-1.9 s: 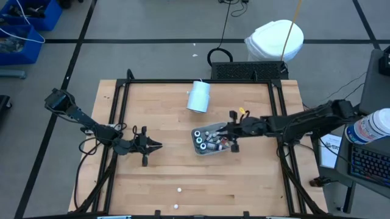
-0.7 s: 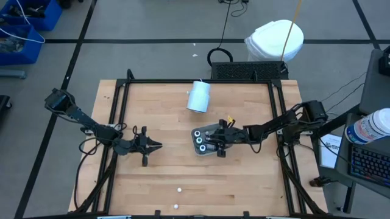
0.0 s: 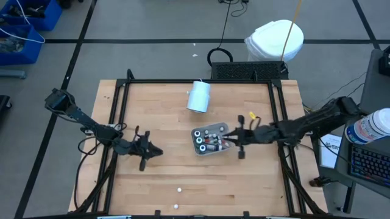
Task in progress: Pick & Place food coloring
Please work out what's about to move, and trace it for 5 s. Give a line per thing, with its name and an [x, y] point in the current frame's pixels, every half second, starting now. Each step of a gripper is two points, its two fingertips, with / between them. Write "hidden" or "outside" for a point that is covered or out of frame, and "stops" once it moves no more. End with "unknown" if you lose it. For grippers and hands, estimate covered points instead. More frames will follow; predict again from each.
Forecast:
white-capped food coloring bottle: [179, 190] [179, 190] [179, 190] [179, 190] hidden hidden hidden hidden hidden hidden [220, 143]
robot's left gripper: [164, 152]/[163, 154] [176, 176]/[176, 176] [181, 189]/[178, 199] [183, 186]/[180, 197] [183, 186]/[181, 193] [192, 190]/[191, 192] [226, 145]/[225, 147] [222, 132]/[222, 134] stops
robot's right gripper: [221, 138]/[221, 136] [234, 144]/[234, 144] [240, 144]/[240, 144] stops

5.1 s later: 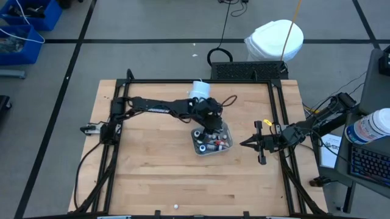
robot's left gripper: [222, 130]/[220, 134] [192, 167]/[192, 167] [180, 194]/[179, 199] [179, 200]/[175, 213] [179, 202]/[175, 214] [180, 205]/[177, 212] [179, 208]/[177, 211] [215, 170]/[213, 173] [228, 139]/[228, 142] [222, 129]/[220, 131] [221, 134]/[220, 136]

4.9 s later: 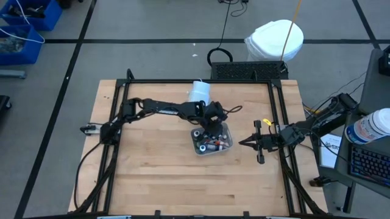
robot's left gripper: [221, 134]/[219, 136] [222, 130]/[219, 134] [223, 125]/[219, 133] [180, 130]/[180, 130] [166, 143]/[166, 143] [184, 151]/[184, 152] [194, 149]/[194, 149] [193, 143]/[194, 143] [190, 143]/[190, 143] [182, 142]/[182, 142] [156, 130]/[156, 130]
robot's right gripper: [239, 143]/[239, 143] [238, 141]/[238, 141] [238, 141]/[238, 141] [238, 141]/[238, 141] [238, 130]/[238, 130] [235, 129]/[235, 129] [233, 134]/[233, 134] [228, 142]/[228, 142] [227, 144]/[227, 144] [233, 143]/[233, 143] [244, 137]/[244, 137]

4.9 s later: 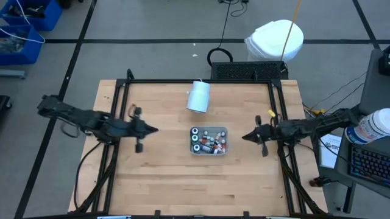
robot's left gripper: [161, 131]/[161, 131] [156, 140]/[156, 140] [150, 132]/[150, 132] [152, 135]/[152, 135] stops
robot's right gripper: [241, 138]/[241, 138] [248, 131]/[248, 131] [246, 129]/[246, 129] stops

